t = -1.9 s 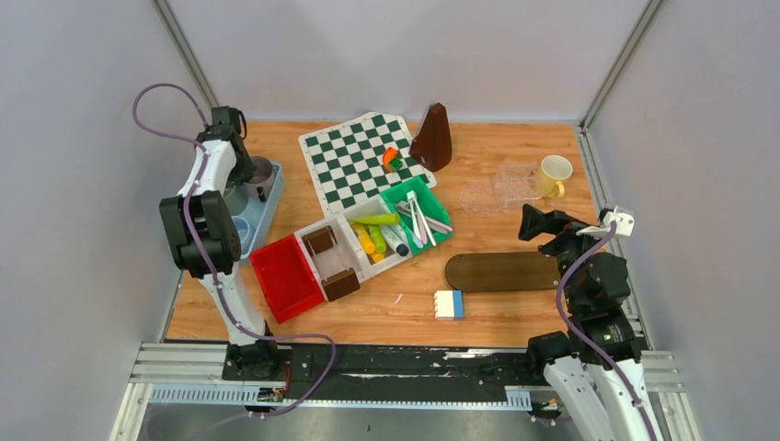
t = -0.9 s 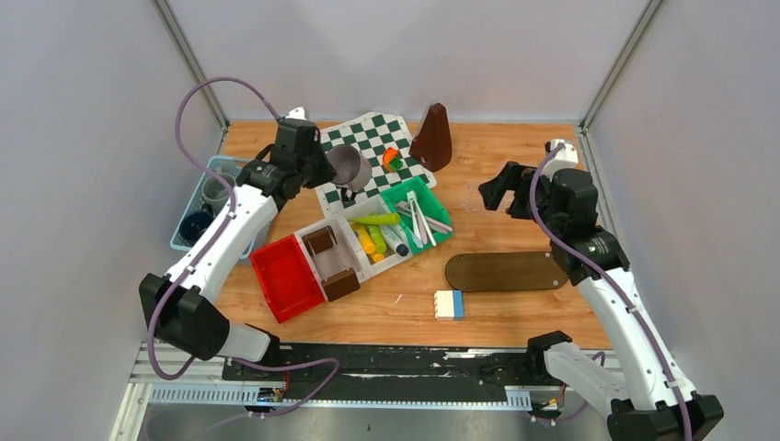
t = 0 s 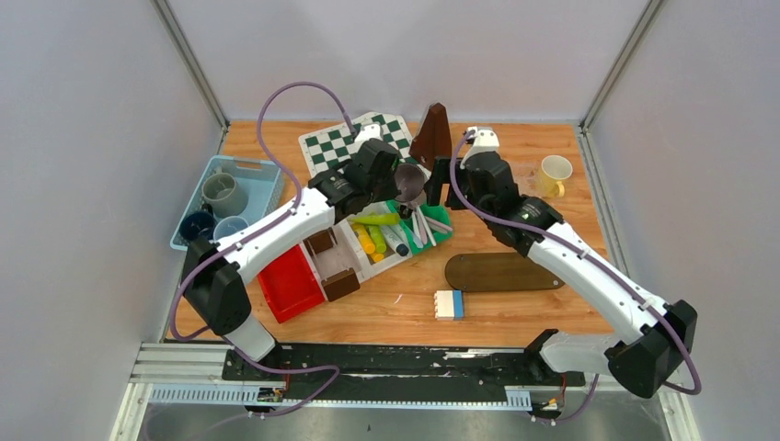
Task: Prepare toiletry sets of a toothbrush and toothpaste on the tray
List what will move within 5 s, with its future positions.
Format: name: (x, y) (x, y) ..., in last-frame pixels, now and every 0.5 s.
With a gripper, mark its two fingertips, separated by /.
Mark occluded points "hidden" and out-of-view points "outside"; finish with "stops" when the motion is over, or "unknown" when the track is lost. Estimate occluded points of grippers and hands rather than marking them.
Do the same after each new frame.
mauve mug with black handle: (407, 185) (414, 185) (420, 188) (437, 180) (459, 170) (476, 173) (473, 183) stops
robot's left gripper: (393, 186)/(395, 186) (400, 185)/(402, 185) (407, 185)/(409, 185) (398, 174)/(427, 171) (336, 144)/(373, 138) (277, 156)/(317, 154) (260, 161)/(301, 158) stops
robot's right gripper: (428, 185)/(460, 184) (421, 183)/(449, 184) (439, 184)/(442, 184) (448, 182)/(451, 182) (475, 164)/(478, 164) (493, 169)/(496, 169) (488, 182)/(491, 181) (486, 180)/(496, 178) (476, 155)/(492, 154) (459, 174)/(471, 173) (464, 181)/(466, 181)

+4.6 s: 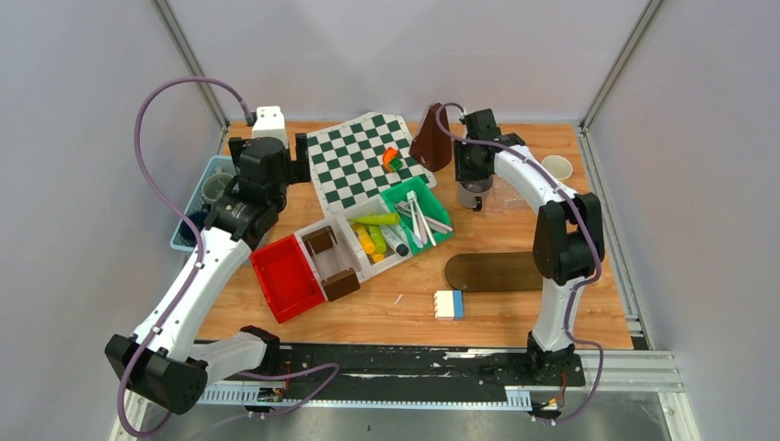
robot's left gripper: (255, 160)/(296, 156) (255, 160)/(296, 156) (255, 159)/(296, 156) (255, 159)/(296, 156) (258, 160)/(298, 157) (259, 159)/(299, 157) (270, 159)/(310, 159) (297, 184)/(333, 183) (305, 227)/(340, 223) (298, 237)/(333, 232) (299, 237)/(334, 232)
robot's right gripper: (460, 178)/(470, 177) (466, 180)/(467, 180) (468, 180)/(470, 180) (468, 180)/(470, 180) (467, 181)/(470, 180) (459, 164)/(490, 159) (467, 165)/(503, 164) (440, 204)/(469, 201) (422, 223)/(447, 218) (414, 222)/(437, 216) (388, 215)/(407, 210)

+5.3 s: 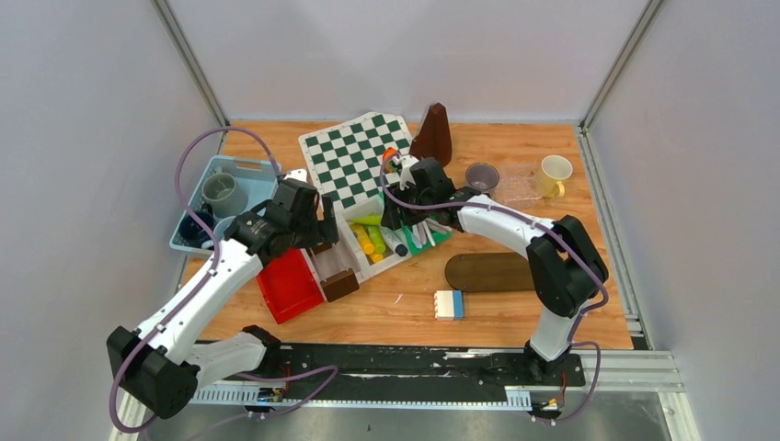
lime green toothpaste tube: (375, 219) (377, 215) (379, 211) (386, 209) (392, 211) (391, 227) (382, 223) (378, 216) (377, 215) (379, 213) (387, 210)
robot's left gripper: (299, 238)/(334, 232) (298, 238)/(334, 232) (309, 232)/(343, 222) (342, 218)/(367, 201) (375, 217)/(395, 198) (387, 221)/(404, 198) (356, 218)/(382, 200) (331, 219)/(363, 207) (324, 219)/(357, 208) (316, 209)/(352, 206) (323, 180)/(356, 191)
robot's right gripper: (382, 222)/(398, 215) (386, 220)/(395, 215) (389, 207)/(397, 203) (398, 211)/(406, 207) (400, 208)/(408, 204) (403, 202)/(404, 202) (399, 210)/(407, 208) (386, 234)/(393, 231) (382, 236)/(388, 234) (386, 235)/(387, 234) (397, 231)/(398, 230)

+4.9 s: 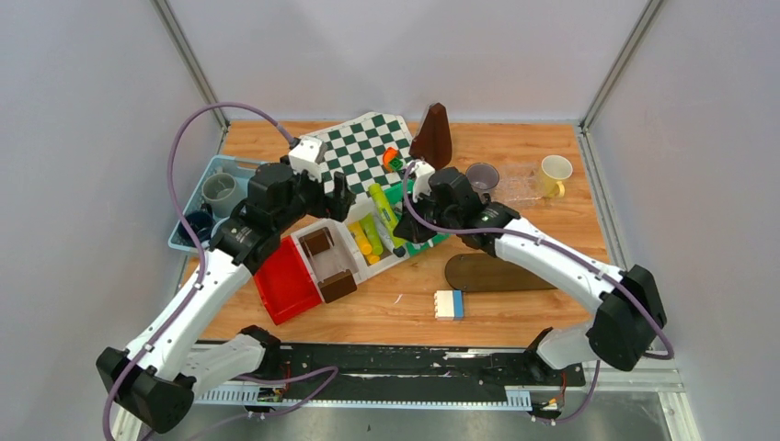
lime green toothpaste tube: (385, 211) (397, 208) (396, 211) (397, 211) (399, 212) (398, 213) (397, 210) (392, 189) (390, 177) (391, 172) (393, 171)
robot's left gripper: (321, 183)/(354, 194) (363, 174)/(385, 182) (382, 173)/(392, 174) (383, 178)/(393, 178) (389, 179)/(391, 179) (382, 182)/(385, 180) (377, 182)/(379, 177) (366, 172)/(367, 165) (363, 163)/(362, 157) stops
robot's right gripper: (395, 231)/(396, 230) (405, 229)/(406, 228) (406, 230)/(407, 229) (405, 227)/(406, 227) (409, 225)/(410, 224) (405, 223)/(406, 223) (402, 201)/(414, 196) (412, 201)/(428, 193) (403, 189)/(415, 181) (405, 181)/(409, 178) (410, 178)/(411, 178)

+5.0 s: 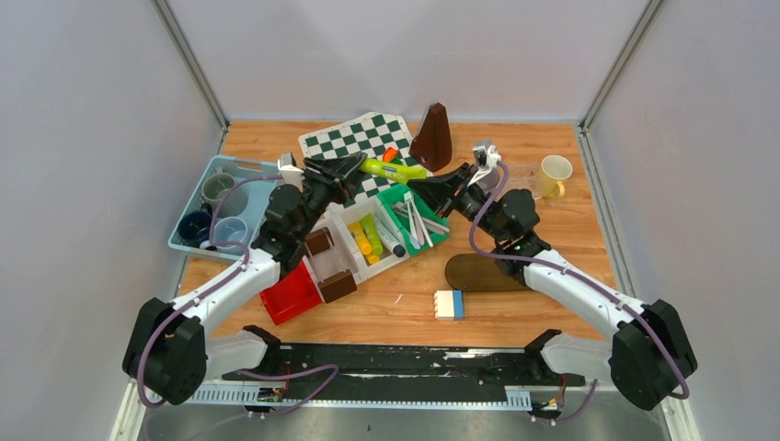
lime green toothpaste tube: (394, 171) (417, 157) (484, 139) (502, 146) (519, 153) (533, 160) (534, 163) (529, 170) stops
robot's left gripper: (365, 163)/(363, 153) (352, 177)/(357, 154) (314, 151)/(344, 140) (287, 152)/(325, 156) (265, 170)/(304, 176) (256, 169)/(296, 174) stops
robot's right gripper: (411, 178)/(411, 177) (434, 164)/(435, 163) (492, 144)/(493, 144) (537, 149)/(538, 149) (536, 150)/(537, 150) (539, 152)/(540, 152) (543, 155)/(545, 156) (538, 162)/(539, 162) (533, 164)/(535, 165) (529, 162)/(540, 165) (535, 160)/(537, 160)

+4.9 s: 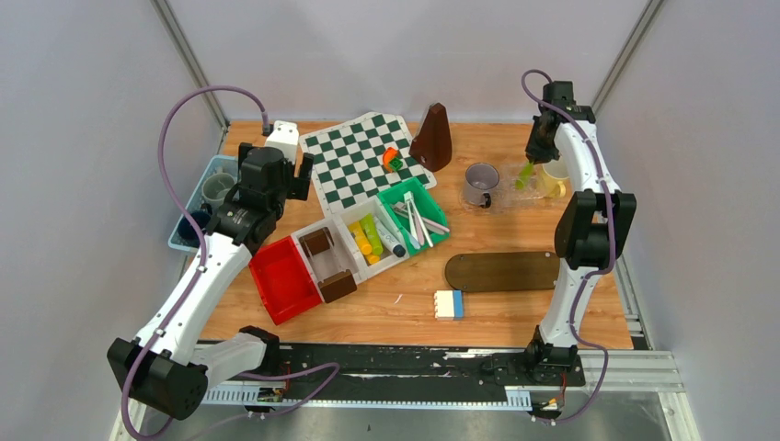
robot's left gripper: (257, 169)/(296, 175) (257, 169)/(296, 175) (257, 169)/(296, 175) (262, 169)/(301, 176) (264, 168)/(303, 175) (265, 169)/(304, 176) (267, 170)/(306, 177) (267, 170)/(306, 177) (267, 170)/(306, 177) (268, 172)/(307, 177) (290, 190)/(324, 179)
robot's right gripper: (535, 160)/(537, 161) (535, 159)/(538, 160) (528, 151)/(549, 157) (478, 143)/(507, 146) (406, 204)/(430, 193) (378, 243)/(393, 221) (370, 253)/(374, 227) (367, 260)/(366, 238) (363, 249)/(362, 238) (362, 244)/(361, 233) (370, 237)/(371, 226)

